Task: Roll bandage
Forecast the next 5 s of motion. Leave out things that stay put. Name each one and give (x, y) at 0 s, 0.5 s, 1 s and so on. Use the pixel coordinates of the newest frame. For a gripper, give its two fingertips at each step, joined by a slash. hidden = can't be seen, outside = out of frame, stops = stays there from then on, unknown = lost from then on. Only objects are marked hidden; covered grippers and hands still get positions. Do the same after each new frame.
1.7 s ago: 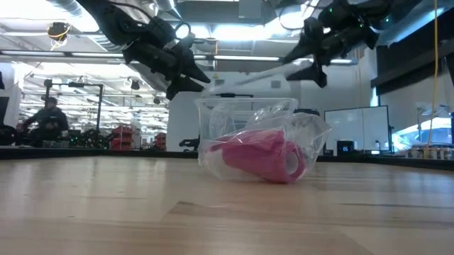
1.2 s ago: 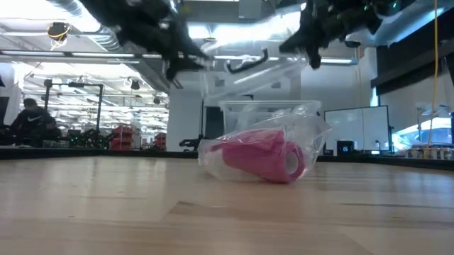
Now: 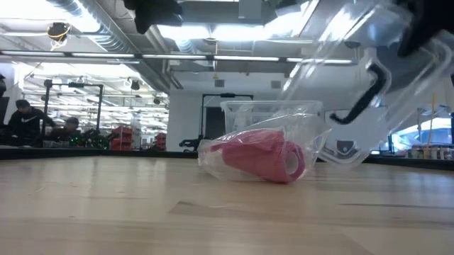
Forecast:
pink bandage roll in clear bag: (264, 150) (264, 150) (264, 150) (264, 150) (263, 151) (261, 114) (257, 68) (275, 80) (265, 110) (263, 125) (258, 131)
clear lid with black handle: (367, 84) (393, 115) (396, 168) stops
robot's left gripper: (182, 27)/(183, 18) (191, 57)/(191, 48) (207, 106)/(207, 97) (189, 122)/(187, 115) (187, 122)/(185, 115) (173, 90)/(171, 81) (163, 38)/(163, 30) (162, 35)/(160, 27) (161, 34)/(159, 25) (162, 38)/(160, 30) (163, 44)/(162, 37)
robot's right gripper: (400, 54)/(398, 54) outside/(453, 100) (441, 54)/(407, 74) (299, 106)/(307, 131) (279, 134)/(283, 145) (267, 96)/(267, 96) (262, 15)/(262, 15) (274, 48)/(275, 48) (264, 81)/(264, 81) (260, 106)/(261, 106) (256, 77)/(269, 79)

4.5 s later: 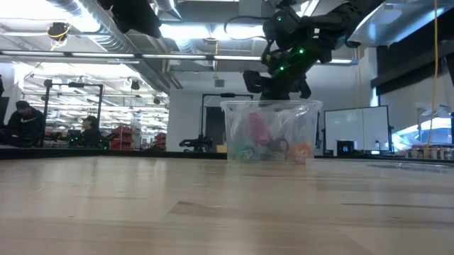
pink bandage roll in clear bag: (263, 125) (258, 131) (258, 132) stops
clear lid with black handle: (396, 168) (396, 168) (396, 168) (393, 169) (374, 173) (356, 177) (356, 177) (332, 174) (293, 67) (272, 10) (272, 5)
robot's left gripper: (162, 38)/(160, 30) (163, 44)/(162, 37) (175, 39)/(173, 32) (188, 71)/(187, 66) (201, 87)/(196, 80) (264, 119)/(259, 119) (263, 155)/(255, 160) (256, 186)/(255, 186) (253, 51)/(253, 51) outside outside
robot's right gripper: (260, 106)/(261, 106) (256, 77)/(269, 79) (354, 75)/(360, 80) (370, 156)/(376, 161) (337, 159)/(339, 178) (329, 92)/(320, 125) (358, 72)/(347, 99) (350, 76)/(342, 100) outside outside outside

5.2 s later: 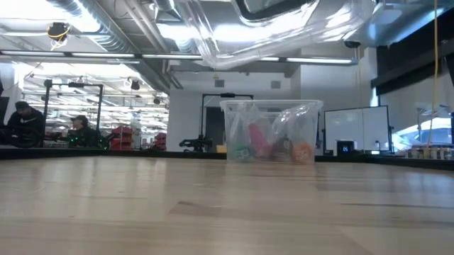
pink bandage roll in clear bag: (259, 135) (259, 135) (259, 135) (259, 135) (259, 135) (259, 135) (259, 135) (259, 135) (259, 135) (253, 135) (243, 135)
clear lid with black handle: (273, 7) (280, 1) hidden hidden hidden hidden hidden hidden (221, 33) (222, 39) (223, 49)
clear plastic storage bin: (271, 132) (271, 132) (271, 132) (271, 132) (271, 132) (271, 132) (271, 132) (271, 132) (271, 132) (264, 131) (253, 131)
robot's left gripper: outside outside outside outside outside outside outside outside (208, 30)/(208, 30) (215, 48)/(215, 48) (216, 50)/(216, 50)
robot's right gripper: outside outside outside outside outside outside outside (335, 6)/(339, 7) (331, 73)/(339, 73) (333, 108)/(344, 107) (297, 111)/(304, 112)

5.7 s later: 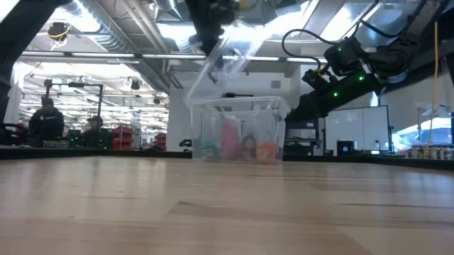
pink bandage roll in clear bag: (229, 135) (231, 135) (226, 135) (221, 135) (219, 135) (219, 135) (219, 135) (223, 135) stops
clear lid with black handle: (225, 64) (233, 81) (230, 88) (227, 94) (225, 95) (223, 91) (228, 90) (229, 99) stops
clear plastic storage bin: (238, 130) (238, 130) (233, 130) (228, 130) (226, 130) (226, 130) (226, 130) (230, 130) stops
robot's left gripper: (218, 66)/(218, 67) (232, 84)/(231, 84) (243, 96)/(242, 96) (230, 97)/(230, 98) (229, 96)/(228, 97) (225, 90)/(224, 91) (231, 91)/(230, 92) (233, 102)/(232, 103) (235, 106)/(234, 107) (237, 103)/(236, 104) (241, 76)/(238, 80)

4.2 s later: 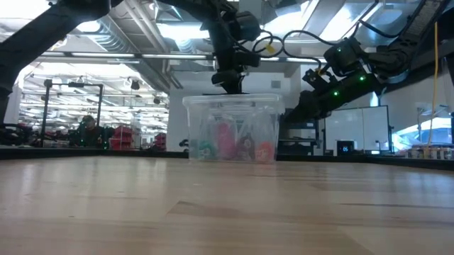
robot's left gripper: (237, 103)/(236, 104) (238, 101)/(236, 104) (232, 51)/(231, 54) (192, 42)/(192, 40) (179, 39)/(179, 37) (184, 9)/(184, 9) (159, 37)/(159, 37) (142, 49)/(142, 49) (131, 69)/(131, 68) (128, 72)/(128, 72) (128, 72)/(128, 72)
robot's right gripper: (283, 119)/(289, 120) (285, 120)/(291, 121) (292, 98)/(298, 100) (274, 59)/(277, 66) (263, 93)/(265, 96) (286, 42)/(285, 49) (315, 55)/(315, 56) (333, 78)/(333, 78) (346, 80)/(346, 81) stops

